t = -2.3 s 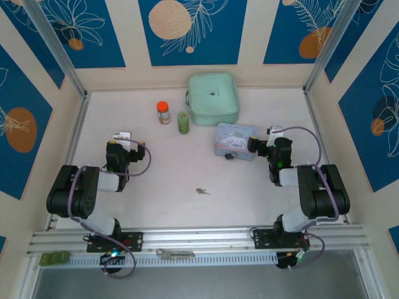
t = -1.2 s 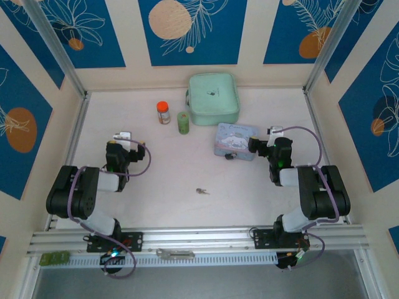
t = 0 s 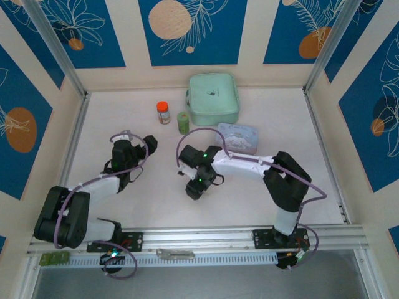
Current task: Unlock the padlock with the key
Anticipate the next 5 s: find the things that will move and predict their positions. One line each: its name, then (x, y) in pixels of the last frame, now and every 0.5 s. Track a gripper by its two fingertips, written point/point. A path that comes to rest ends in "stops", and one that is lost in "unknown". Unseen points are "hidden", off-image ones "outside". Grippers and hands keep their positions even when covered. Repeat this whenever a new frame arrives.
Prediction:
small keys on a ring: (202, 191) hidden hidden (202, 161) (206, 154) (205, 150) (204, 149) (204, 148) (200, 149) (194, 145) (189, 141)
robot's left gripper: (138, 149)/(152, 139) (136, 147)/(150, 137) (137, 146)/(151, 136) (164, 142)/(175, 138) (192, 157)/(199, 155) (201, 155)/(207, 152) (202, 153)/(206, 151) (202, 153)/(205, 151) (201, 152)/(201, 152) (185, 141)/(185, 141) (181, 141)/(181, 141)
robot's right gripper: (195, 194)/(203, 184) (199, 195)/(205, 187) (201, 189)/(202, 188) (202, 159)/(203, 159) (209, 152)/(209, 152) (206, 147)/(206, 147) (206, 147)/(206, 147) (205, 147)/(206, 147) (205, 143)/(208, 150) (240, 121)/(256, 132) (248, 137)/(265, 144)

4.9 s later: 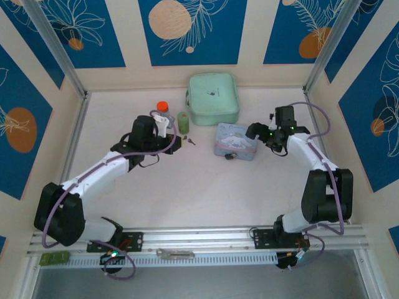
small keys on a ring: (189, 140) (190, 145) (192, 150) (193, 154) (194, 154) (193, 154) (193, 154) (191, 152) (188, 148) (185, 145) (182, 149)
small black padlock: (230, 156) (218, 158) (206, 159) (197, 161) (197, 161) (197, 161) (197, 161) (197, 161) (197, 161) hidden hidden
lavender tin box: (236, 141) (222, 143) (207, 144) (196, 145) stops
robot's left gripper: (182, 141)/(182, 141) (184, 147)/(185, 147) (185, 150)/(185, 150) (188, 154)/(188, 154) (189, 156)/(189, 156) (189, 156)/(189, 156) (187, 153)/(190, 156) (176, 148)/(187, 141) (182, 146)/(187, 134) (184, 146)/(187, 137) (184, 145)/(186, 138)
robot's right gripper: (250, 135)/(268, 143) (234, 136)/(248, 138) (204, 143)/(217, 139) (207, 138)/(212, 134) (196, 153)/(198, 152) (194, 154)/(195, 154) (194, 154)/(194, 154) (196, 151)/(197, 151) (193, 146)/(193, 146) (188, 145)/(188, 145) (186, 148)/(186, 148)

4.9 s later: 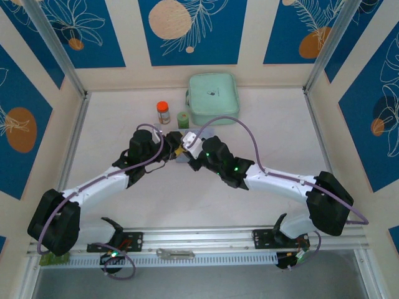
small keys on a ring: (182, 148) (181, 150) (181, 152) (187, 144) (193, 139) (192, 141) (193, 142) (201, 146) (210, 149) (215, 150) (217, 151)
small black padlock: hidden hidden hidden hidden (197, 161) (197, 161) (197, 161) (197, 161) (197, 161) (199, 158) (202, 154)
lavender tin box: (195, 145) (195, 145) (195, 145) (195, 145) (195, 145) (195, 145) (195, 145) (195, 145) (195, 145) (197, 142) (200, 137)
robot's left gripper: (184, 144)/(187, 138) (183, 145)/(185, 140) (184, 144)/(184, 144) (187, 132)/(187, 132) (192, 126)/(192, 126) (193, 128)/(193, 128) (194, 129)/(194, 129) (174, 131)/(185, 131) (178, 167)/(191, 167) (189, 162)/(200, 162) (197, 155)/(204, 155)
robot's right gripper: (186, 147)/(186, 147) (188, 149)/(188, 149) (188, 150)/(188, 150) (205, 135)/(214, 129) (201, 138)/(203, 137) (195, 140)/(196, 139) (193, 138)/(193, 138) (197, 140)/(197, 140) (215, 146)/(215, 146) (219, 148)/(219, 148) (220, 148)/(220, 148)

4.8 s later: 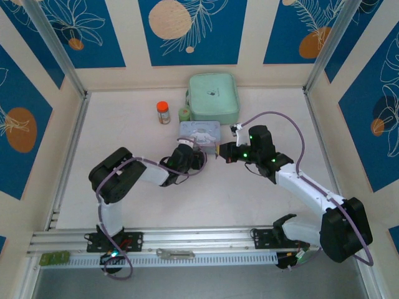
small keys on a ring: (216, 151) (218, 151) (220, 151) (222, 155) (215, 164) (212, 163) (211, 160) stops
robot's left gripper: (196, 155)/(204, 155) (202, 155)/(205, 155) (203, 154)/(207, 154) (203, 154)/(204, 153) stops
robot's right gripper: (219, 148)/(219, 148) (220, 147)/(220, 147) (223, 148)/(223, 148) (226, 151)/(226, 151) (216, 164)/(216, 164) (213, 160)/(213, 160) (212, 159)/(212, 159) (212, 159)/(212, 159) (211, 158)/(211, 158) (211, 152)/(211, 152) (212, 156)/(212, 156)

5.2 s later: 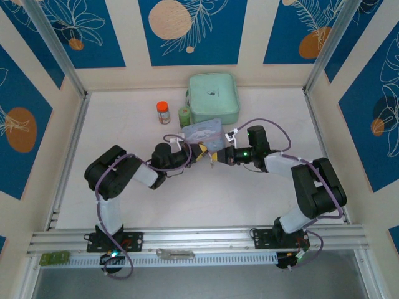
small keys on a ring: (211, 160) (211, 161) (210, 161) (209, 160) (209, 159) (210, 155) (212, 152) (217, 155) (221, 160) (224, 163) (225, 163)
small black padlock: (204, 151) (204, 151) (204, 151) (204, 150) (204, 149) (204, 149) (204, 150) (202, 153) (199, 154) stops
lavender tin box: (204, 136) (204, 136) (205, 136) (205, 136) (204, 135) (204, 134) (203, 134) (201, 138) (199, 139) stops
robot's left gripper: (204, 149)/(205, 148) (205, 149)/(205, 149) (205, 149)/(206, 148) (205, 149)/(205, 148) (205, 148)/(205, 147) (205, 147)/(205, 146) (206, 148)/(206, 147) (202, 152)/(203, 152) (199, 152)/(199, 152) stops
robot's right gripper: (213, 158)/(213, 158) (212, 159)/(212, 159) (211, 159)/(211, 159) (210, 159)/(210, 159) (209, 157)/(209, 157) (211, 152)/(212, 152) (211, 150)/(211, 150) (219, 151)/(219, 151) (224, 156)/(224, 156) (227, 158)/(227, 158) (227, 158)/(227, 158)

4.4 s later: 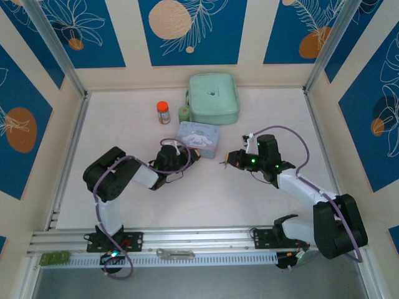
small keys on a ring: (224, 163) (225, 163) (225, 164) (225, 164) (223, 162) (220, 161) (217, 160) (215, 153) (215, 149) stops
small black padlock: (196, 154) (196, 154) (196, 154) (196, 154) (196, 153) (197, 148) (201, 142) (204, 139) stops
robot's left gripper: (197, 154)/(198, 154) (197, 155)/(197, 154) (197, 153)/(197, 153) (196, 154)/(197, 154) (196, 155)/(196, 154) (198, 149)/(199, 148) (204, 144)/(205, 143) stops
robot's right gripper: (226, 158)/(227, 158) (227, 158)/(228, 158) (227, 158)/(227, 158) (227, 157)/(227, 157) (226, 157)/(226, 157) (221, 156)/(222, 156) (218, 156)/(218, 156) (219, 148)/(219, 148) (220, 145)/(220, 145) (219, 144)/(219, 144) (217, 142)/(217, 142)

